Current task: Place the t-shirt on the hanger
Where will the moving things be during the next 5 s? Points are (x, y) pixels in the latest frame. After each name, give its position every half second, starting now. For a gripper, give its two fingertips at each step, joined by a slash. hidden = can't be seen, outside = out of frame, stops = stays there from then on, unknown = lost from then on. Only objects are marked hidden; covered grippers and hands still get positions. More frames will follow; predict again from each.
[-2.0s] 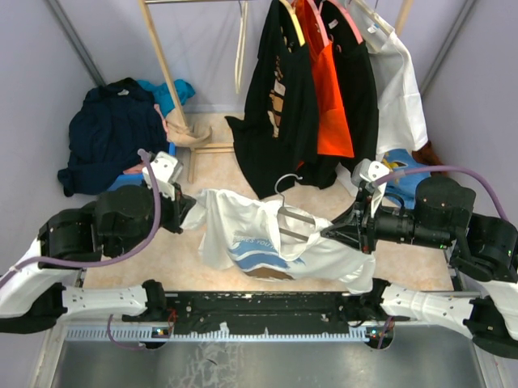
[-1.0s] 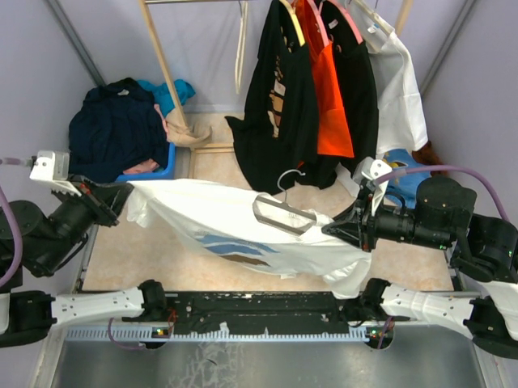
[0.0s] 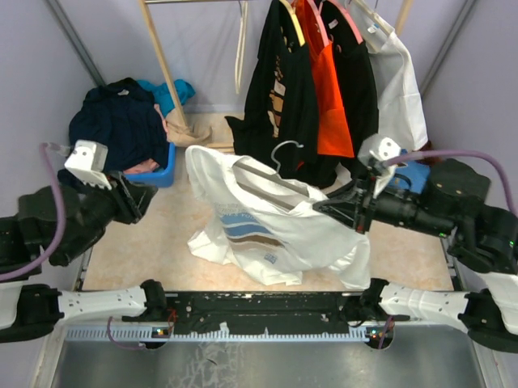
white printed t-shirt: (273, 226) (262, 233) (263, 234) (265, 234) (266, 232) (270, 234) (272, 235) (269, 234) (266, 234) stops
grey hanger with metal hook: (270, 183) (249, 199) (248, 200) (253, 200) (262, 199) (267, 203) (270, 205) (270, 205) (270, 205) (267, 205) (262, 205)
robot's left gripper: (147, 185)/(158, 187) (185, 176)/(198, 184) (205, 178)/(210, 182) (199, 176)/(199, 176) (168, 188)/(180, 195) (174, 191)/(186, 198) (184, 190)/(191, 194) (183, 189)/(183, 189) (164, 188)/(164, 188) (151, 177)/(161, 182) (167, 175)/(181, 191)
robot's right gripper: (312, 202)/(313, 200) (293, 209)/(293, 208) (291, 210)/(292, 208) (297, 211)/(298, 210) (306, 212)/(307, 211) (311, 215)/(312, 214) (313, 218)/(314, 217) (313, 218)/(314, 217) (313, 218)/(314, 217) (310, 217)/(310, 216) (303, 224)/(303, 222)

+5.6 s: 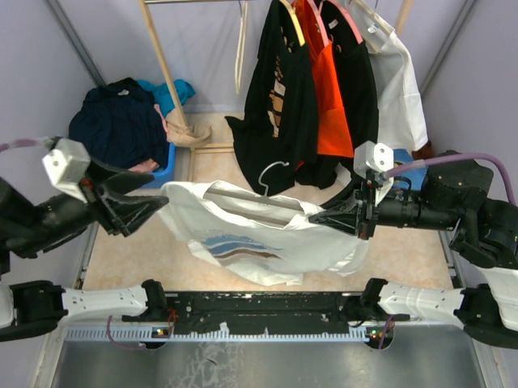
white printed t-shirt: (261, 233) (253, 248) (253, 262) (257, 264) (255, 257) (238, 237) (211, 216) (204, 195) (207, 155) (211, 128) (213, 107)
grey hanger with metal hook: (257, 205) (251, 224) (253, 241) (260, 246) (256, 231) (230, 200) (185, 167) (174, 133) (180, 84) (193, 59) (200, 41)
robot's left gripper: (158, 178)/(171, 197) (164, 187)/(175, 208) (203, 225)/(209, 248) (223, 246)/(223, 249) (223, 237)/(223, 237) (201, 210)/(201, 210) (159, 193)/(159, 193) (180, 159)/(180, 159) (176, 105)/(176, 105) (180, 81)/(180, 81) (184, 64)/(184, 64)
robot's right gripper: (307, 214)/(307, 213) (298, 228)/(298, 226) (301, 243)/(301, 242) (305, 247)/(305, 245) (304, 247)/(306, 225) (313, 216)/(333, 180) (345, 200)/(372, 169) (349, 203)/(375, 172) (361, 209)/(387, 177) (362, 208)/(388, 177) (357, 209)/(384, 178)

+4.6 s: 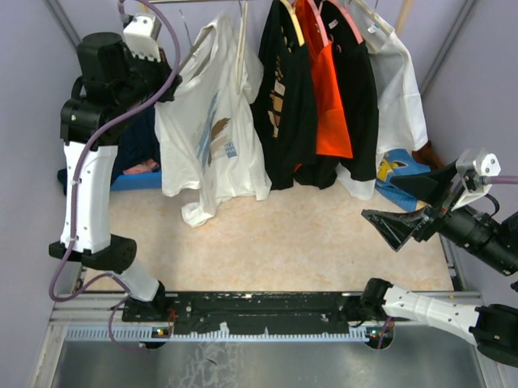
white printed t-shirt: (212, 123) (214, 103) (214, 96) (214, 95) (211, 96) (207, 98) (201, 99) (204, 123) (214, 162) stops
grey hanger with metal hook: (196, 56) (200, 38) (200, 31) (197, 27) (191, 27) (184, 27) (175, 29) (188, 77) (215, 150) stops
robot's left gripper: (179, 78)/(179, 78) (184, 60)/(184, 60) (177, 53)/(177, 53) (176, 48)/(176, 48) (177, 47)/(177, 47) (165, 50)/(165, 50) (153, 51)/(154, 51) (151, 52)/(152, 52) (174, 97)/(178, 97) (203, 160)/(207, 160) (224, 189)/(227, 190)
robot's right gripper: (362, 208)/(388, 177) (355, 209)/(382, 179) (349, 210)/(376, 180) (346, 210)/(372, 180) (339, 209)/(366, 180) (330, 210)/(356, 179) (324, 212)/(349, 181) (323, 214)/(348, 184) (315, 218)/(339, 189) (295, 228)/(318, 206) (301, 237)/(322, 218)

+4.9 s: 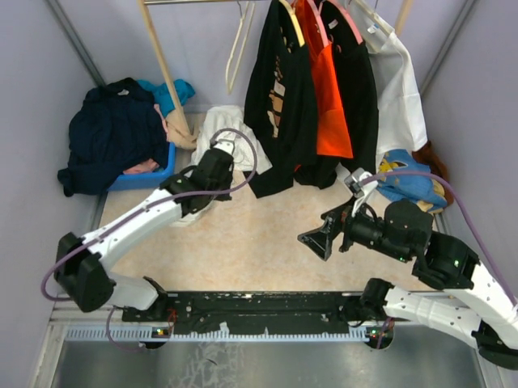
white printed t-shirt: (214, 162) (214, 162) (214, 162) (214, 162) (214, 162) (213, 162) (213, 162) (215, 162) (216, 161) (213, 144) (208, 121)
grey hanger with metal hook: (215, 150) (215, 150) (215, 150) (215, 150) (215, 150) (215, 150) (215, 149) (211, 140) (203, 129) (194, 101) (187, 60)
robot's left gripper: (223, 188)/(227, 189) (217, 181)/(220, 181) (208, 173)/(211, 174) (212, 167)/(216, 167) (212, 174)/(216, 174) (206, 172)/(212, 172) (208, 173)/(211, 173) (207, 163)/(209, 163) (194, 137)/(194, 137) (186, 119)/(186, 119) (171, 66)/(171, 66)
robot's right gripper: (298, 235)/(319, 215) (308, 241)/(327, 222) (307, 245)/(327, 225) (304, 247)/(324, 228) stops

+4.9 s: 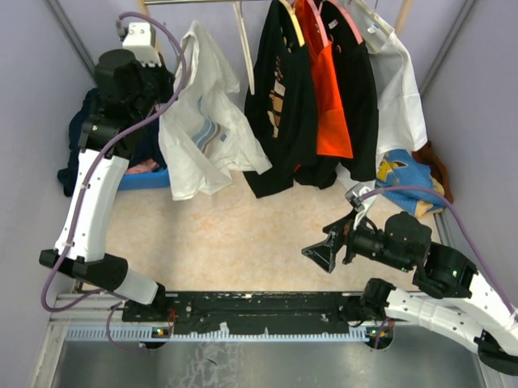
white printed t-shirt: (207, 123) (210, 115) (212, 120) (216, 156) (219, 176) (219, 176) (219, 176) (219, 176) (219, 175) (220, 176) (221, 170)
grey hanger with metal hook: (185, 61) (193, 54) (205, 69) (223, 133) (234, 170) (234, 170) (234, 170) (234, 170) (233, 169) (228, 159) (220, 144)
robot's left gripper: (172, 76)/(172, 76) (178, 67)/(178, 67) (182, 57)/(182, 57) (175, 30)/(175, 30) (196, 147)/(200, 148) (231, 205)/(245, 209) (233, 193)/(247, 198) (227, 182)/(238, 186) (230, 183)/(234, 185) (226, 167)/(227, 167) (211, 150)/(211, 150)
robot's right gripper: (302, 249)/(321, 228) (300, 249)/(320, 229) (299, 249)/(318, 229) (298, 250)/(317, 230) (291, 251)/(311, 233) (290, 252)/(309, 236) (300, 256)/(318, 240) (298, 259)/(317, 243) (296, 260)/(315, 245) stops

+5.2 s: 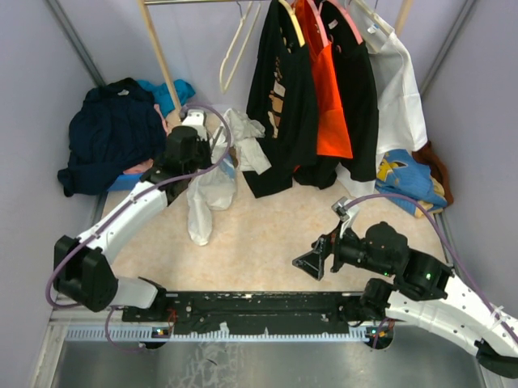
white printed t-shirt: (222, 168) (219, 161) (214, 144) (217, 129) (215, 132) (207, 156) (207, 164) (207, 169) stops
grey hanger with metal hook: (217, 138) (211, 126) (202, 96) (204, 78) (211, 89) (221, 133) (218, 143) (218, 150) (219, 154) stops
black printed t-shirt on yellow hanger: (278, 105) (278, 105) (278, 105) (278, 105) (278, 105) (278, 105) (278, 105) (272, 102) (266, 98) stops
orange t-shirt on pink hanger: (325, 84) (325, 84) (325, 84) (325, 84) (325, 84) (325, 84) (325, 83) (317, 81) (309, 78) stops
robot's left gripper: (210, 151)/(210, 151) (204, 139)/(204, 139) (191, 109)/(191, 109) (187, 66)/(187, 66) (196, 43)/(196, 43) (198, 96)/(198, 96) (188, 113)/(188, 113) (194, 133)/(194, 133) (197, 138)/(197, 138) stops
robot's right gripper: (293, 260)/(310, 244) (290, 261)/(308, 245) (288, 256)/(306, 240) (287, 256)/(305, 240) (289, 255)/(307, 239) (275, 247)/(296, 235) (262, 166)/(279, 174) (239, 135)/(248, 148) (226, 132)/(233, 144) (224, 131)/(230, 142) (221, 137)/(227, 148)

